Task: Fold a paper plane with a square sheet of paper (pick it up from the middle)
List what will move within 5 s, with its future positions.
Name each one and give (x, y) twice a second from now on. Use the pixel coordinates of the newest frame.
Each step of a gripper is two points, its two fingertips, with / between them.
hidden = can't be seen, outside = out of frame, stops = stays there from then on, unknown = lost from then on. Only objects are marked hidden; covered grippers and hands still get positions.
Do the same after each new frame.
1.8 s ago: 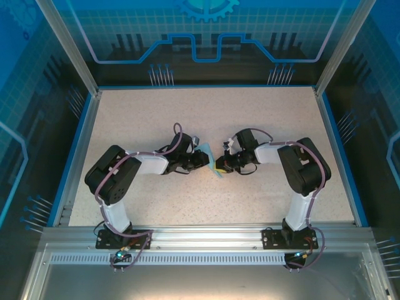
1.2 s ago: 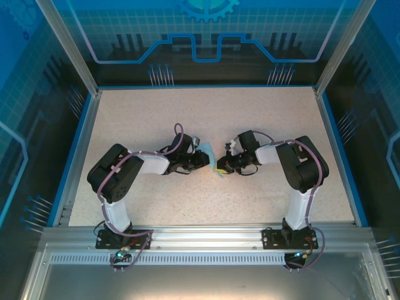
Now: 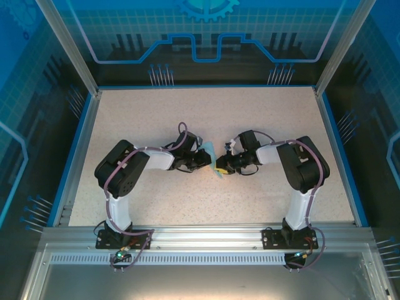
robot's right gripper: (214, 169)/(216, 170) (217, 164)/(223, 166) (221, 165)/(229, 165) (219, 170)/(228, 168) (219, 172)/(226, 171) (216, 171)/(220, 170) (217, 173)/(219, 173) stops

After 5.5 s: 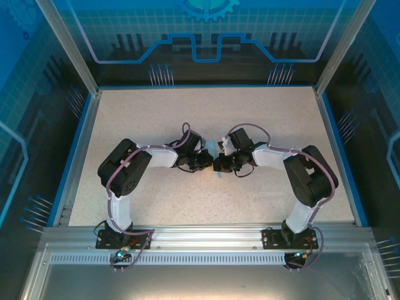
robot's right gripper: (213, 169)/(214, 169) (216, 172)/(216, 172) (217, 174)/(217, 174) (219, 179)/(219, 179) (218, 176)/(219, 176) (219, 176)/(219, 176) (219, 178)/(220, 178) (220, 177)/(220, 177) (215, 166)/(216, 166) stops

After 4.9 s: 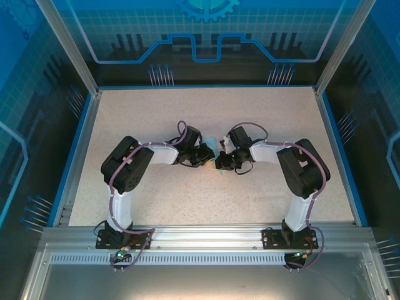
light blue folded paper: (212, 151) (215, 153) (216, 154) (216, 155) (216, 156) (216, 156) (217, 156) (219, 158) (224, 165) stops
robot's left gripper: (211, 159)/(213, 157) (211, 155)/(213, 154) (206, 146)/(208, 144) (204, 143)/(206, 142) (203, 143)/(206, 142) (204, 143)/(206, 142) (204, 143)/(206, 142) (204, 143)/(206, 142) (204, 143)/(207, 141) (212, 150)/(222, 148) (216, 163)/(230, 162)
robot's right gripper: (217, 168)/(217, 168) (220, 170)/(220, 170) (221, 172)/(222, 172) (222, 173)/(222, 173) (221, 171)/(222, 171) (211, 162)/(212, 162) (217, 169)/(217, 169) (224, 180)/(225, 180) (230, 177)/(232, 177) (242, 164)/(253, 166) (252, 164)/(266, 168)

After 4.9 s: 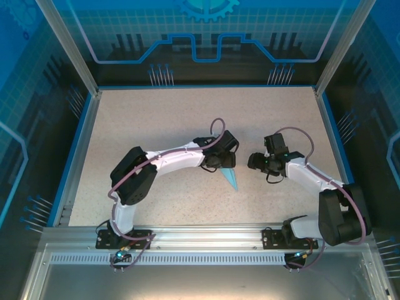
light blue folded paper: (224, 165) (225, 165) (225, 165) (225, 166) (225, 166) (227, 161) (233, 145) (228, 161) (226, 163) stops
robot's left gripper: (216, 162)/(229, 162) (216, 165)/(227, 165) (218, 166)/(224, 166) (214, 168)/(222, 167) (215, 170)/(216, 170) (220, 159)/(221, 159) (224, 145)/(225, 145) (220, 160)/(221, 160) (218, 163)/(218, 163) stops
robot's right gripper: (252, 163)/(265, 167) (253, 163)/(266, 167) (253, 163)/(266, 167) (252, 163)/(265, 168) (252, 164)/(264, 169) (251, 161)/(264, 166) (248, 154)/(262, 160) (239, 157)/(256, 161) (223, 170)/(239, 168) (224, 172)/(235, 171) (223, 174)/(232, 173)

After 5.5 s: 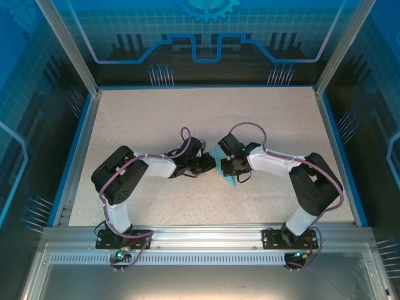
light blue folded paper: (224, 164) (226, 162) (227, 162) (227, 161) (221, 153) (213, 143) (206, 133) stops
robot's left gripper: (213, 165)/(215, 165) (199, 158)/(205, 155) (195, 162)/(201, 159) (194, 163)/(201, 160) (187, 162)/(197, 159) (155, 164)/(175, 155) (149, 166)/(169, 156) (146, 164)/(167, 155) (134, 147)/(155, 138) (121, 152)/(143, 146) (125, 147)/(146, 144)
robot's right gripper: (228, 171)/(230, 171) (229, 165)/(231, 164) (228, 167)/(231, 166) (228, 168)/(230, 167) (226, 159)/(227, 158) (209, 134)/(210, 134) (207, 138)/(209, 138) (203, 137)/(212, 136) (231, 111)/(252, 113) (279, 139)/(302, 147) (274, 142)/(296, 145)

